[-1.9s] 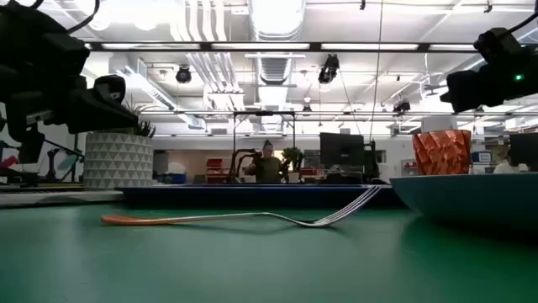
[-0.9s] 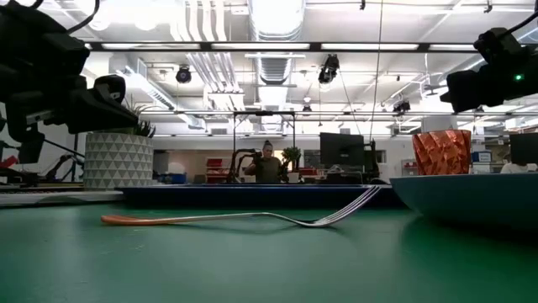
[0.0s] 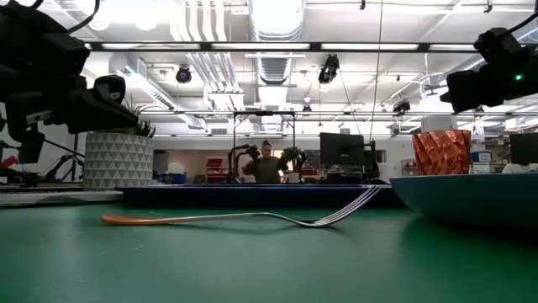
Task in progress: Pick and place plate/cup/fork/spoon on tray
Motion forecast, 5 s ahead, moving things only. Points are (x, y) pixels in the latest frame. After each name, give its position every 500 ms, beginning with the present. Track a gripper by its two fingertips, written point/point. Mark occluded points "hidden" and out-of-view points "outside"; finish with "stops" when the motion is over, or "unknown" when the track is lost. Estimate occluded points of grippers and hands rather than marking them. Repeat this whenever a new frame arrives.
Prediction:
robot's left gripper: (133, 132)/(132, 132) (133, 132)/(132, 132) (145, 85)/(144, 84) (147, 33)/(146, 33) (145, 21)/(144, 20) outside outside outside (349, 14)/(349, 14) (394, 30)/(394, 30) (432, 54)/(432, 54)
robot's right gripper: (442, 101)/(442, 101) (442, 101)/(442, 101) (442, 101)/(442, 101) (442, 101)/(442, 101) (435, 99)/(435, 99) (422, 49)/(422, 49) outside outside outside outside outside

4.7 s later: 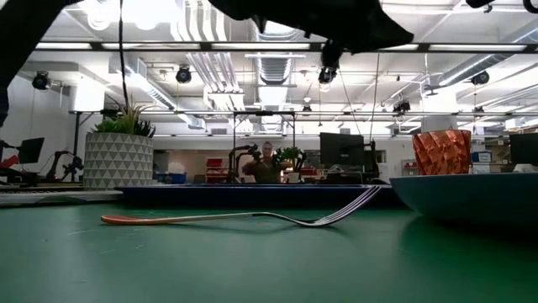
copper textured cup: (442, 158) (442, 158) (442, 158) (442, 158) (442, 158) (440, 158) (437, 157) (436, 157) (425, 155) (429, 160) (429, 160)
robot's left gripper: (410, 40)/(410, 40) (448, 85)/(449, 85) (448, 109)/(452, 109) (443, 110)/(452, 114) (429, 130)/(438, 134) (427, 134)/(435, 138) (433, 132)/(441, 136) (436, 132)/(439, 134) (438, 128)/(438, 128) (433, 97)/(434, 97) (420, 96)/(428, 98)

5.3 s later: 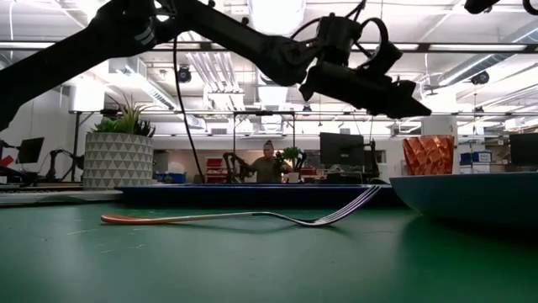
robot's left gripper: (421, 109)/(428, 111) (423, 121)/(431, 122) (417, 140)/(424, 142) (408, 153)/(415, 157) (421, 139)/(431, 138) (424, 142)/(441, 135) (435, 152)/(454, 143) (440, 170)/(460, 161) (438, 167)/(455, 159) (439, 169)/(450, 165) (441, 147)/(450, 144)

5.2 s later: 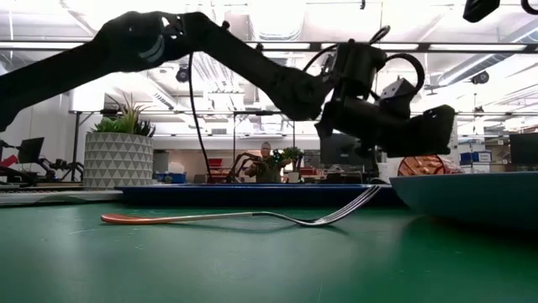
copper textured cup: (429, 170) (429, 170) (429, 170) (430, 167) (435, 160) (439, 152) (377, 110) (273, 114) (242, 131) (231, 148) (229, 157)
robot's left gripper: (434, 148)/(442, 148) (395, 136)/(404, 142) (405, 133)/(418, 140) (410, 150)/(425, 158) (409, 154)/(415, 157) (412, 145)/(412, 145) (359, 85)/(359, 85) (247, 89)/(247, 89) (217, 126)/(217, 126) (217, 128)/(217, 128) (221, 135)/(221, 135)

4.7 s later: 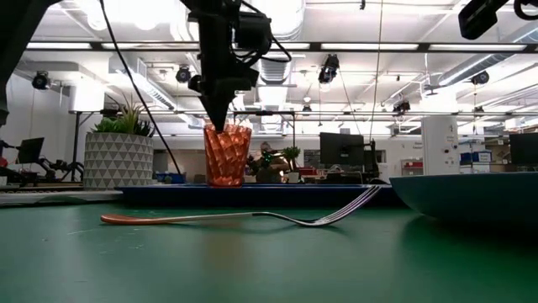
copper textured cup: (226, 155) (230, 158) (230, 158) (230, 158) (226, 159) (222, 160) (218, 162) (212, 162) (207, 163) stops
robot's left gripper: (220, 131)/(220, 131) (221, 135)/(222, 135) (223, 130)/(225, 131) (231, 113)/(232, 113) (227, 138)/(227, 138) (216, 137)/(216, 137) (222, 119)/(222, 119) (234, 136)/(234, 136) (213, 139)/(213, 139) (246, 97)/(246, 97) (252, 24)/(252, 24)
robot's right gripper: outside outside outside outside outside outside outside outside outside (443, 13)/(443, 14) (417, 45)/(417, 45)

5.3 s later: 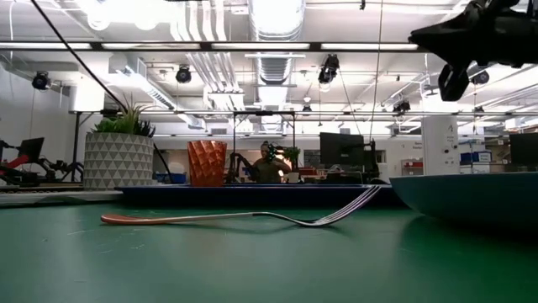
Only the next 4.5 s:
light blue plate: (481, 199) (481, 199) (481, 199) (481, 199) (481, 199) (481, 199) (481, 199) (477, 163) (465, 157) (461, 199)
metal fork: (250, 215) (250, 215) (250, 215) (250, 215) (250, 215) (250, 215) (250, 215) (250, 215) (250, 215) (238, 215)
robot's left gripper: outside outside (208, 2)/(208, 2) stops
robot's right gripper: (404, 50)/(404, 50) (384, 57)/(384, 58) (355, 52)/(355, 52) (356, 87)/(357, 89) (437, 134)/(430, 142) (511, 166)/(495, 171) (527, 191)/(509, 192) (532, 212)/(521, 211) outside outside

